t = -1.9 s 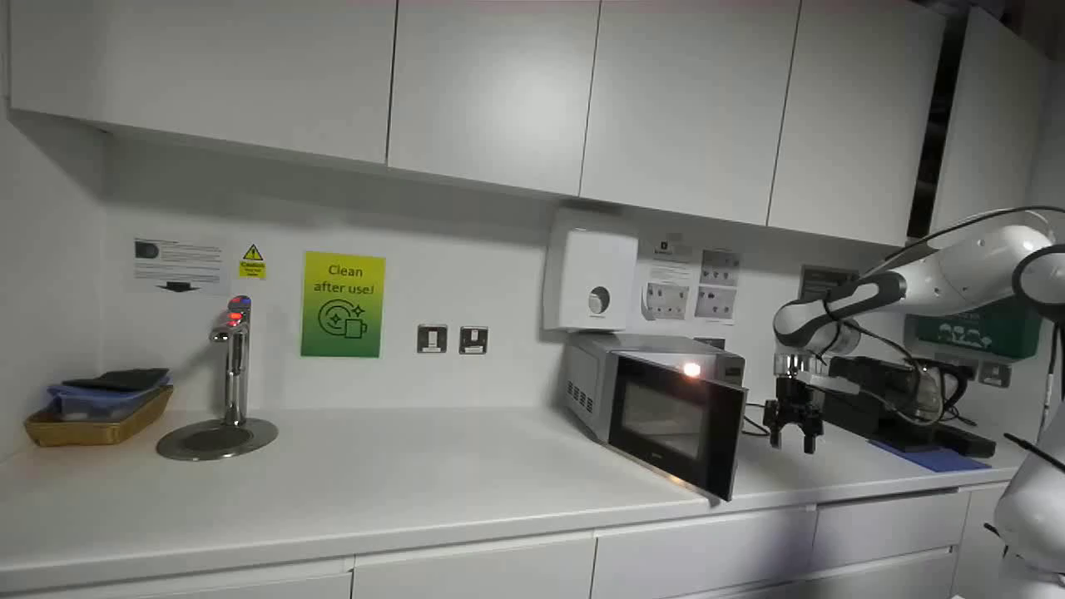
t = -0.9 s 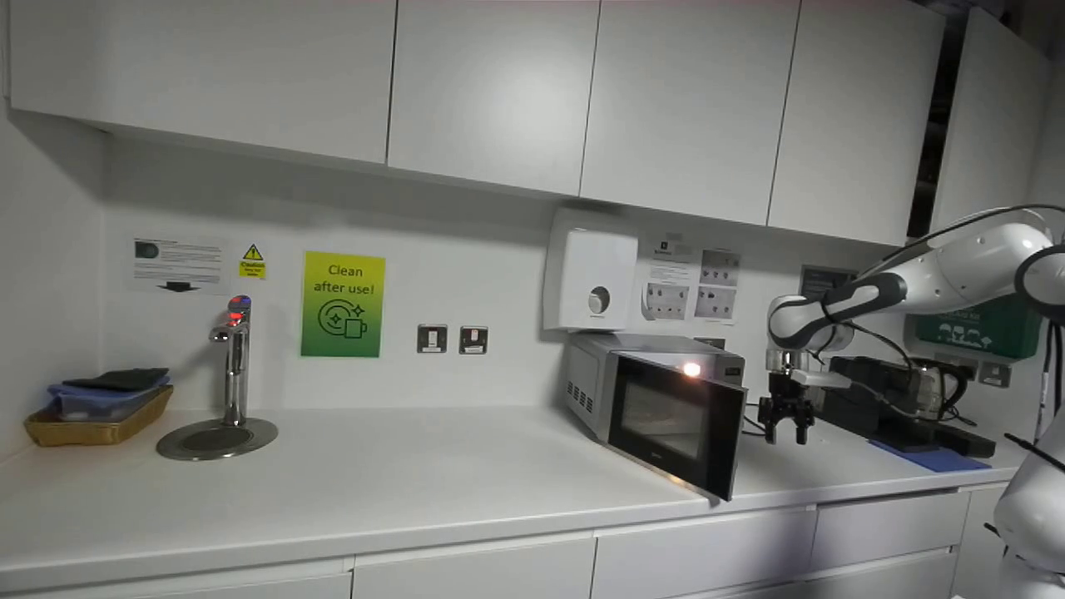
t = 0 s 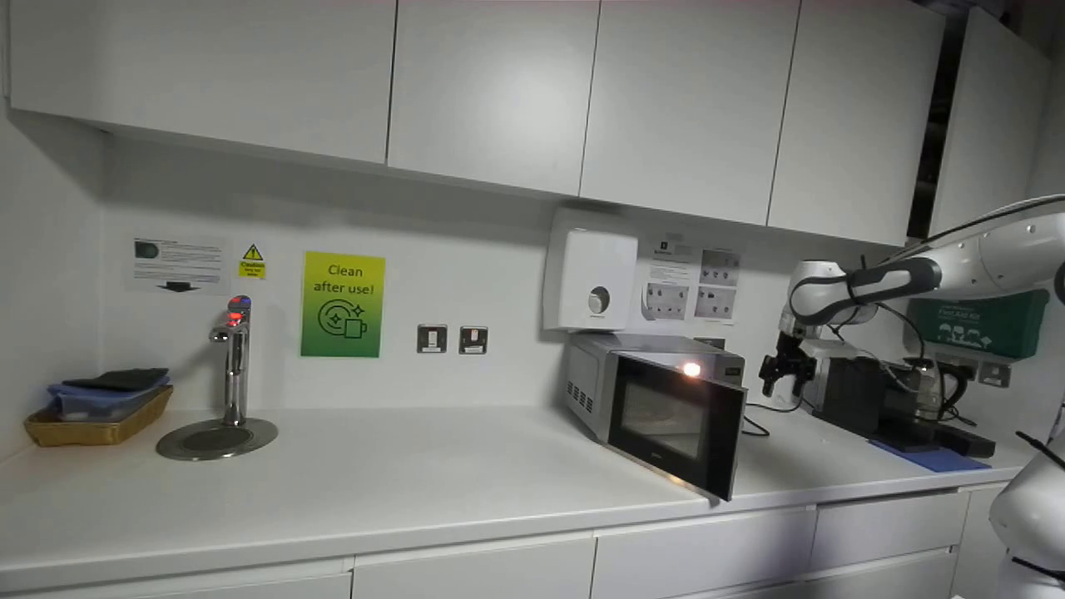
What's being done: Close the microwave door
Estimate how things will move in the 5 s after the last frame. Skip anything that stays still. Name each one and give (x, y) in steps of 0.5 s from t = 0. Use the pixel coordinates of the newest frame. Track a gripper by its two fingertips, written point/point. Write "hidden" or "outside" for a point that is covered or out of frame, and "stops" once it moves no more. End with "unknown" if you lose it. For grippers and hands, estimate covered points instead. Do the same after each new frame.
gripper: (795, 396)/(768, 397) (775, 370)/(750, 371) (753, 353)/(730, 354) (729, 343)/(710, 343) (708, 337)/(693, 336) (694, 339)/(685, 335) (683, 348)/(678, 343) (673, 363)/(671, 354) (685, 387)/(682, 378) (704, 404)/(700, 401) (709, 412)/(706, 415)

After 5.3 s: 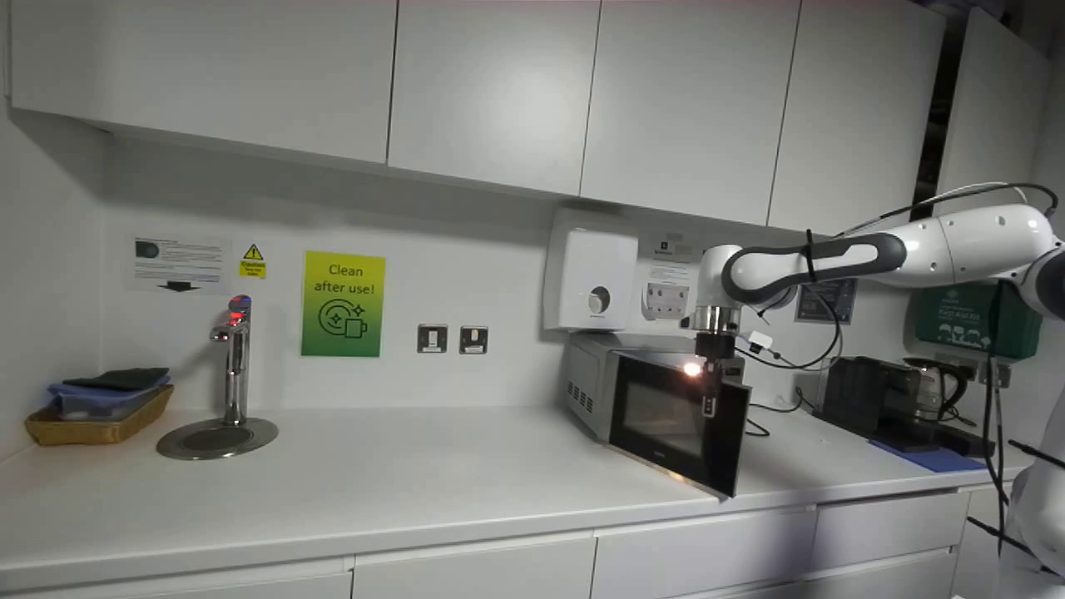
black microwave door: (677, 423) (680, 421) (682, 419) (684, 416) (684, 413) (682, 410) (682, 406) (680, 405) stops
gripper: (711, 411)/(708, 416) (715, 408)/(711, 415) (721, 407)/(715, 413) (726, 406)/(717, 412) (728, 406)/(715, 412) (737, 404)/(722, 410) (745, 399)/(726, 405) (746, 396)/(724, 400) (743, 396)/(719, 399) (740, 390)/(714, 391) (740, 386)/(713, 386)

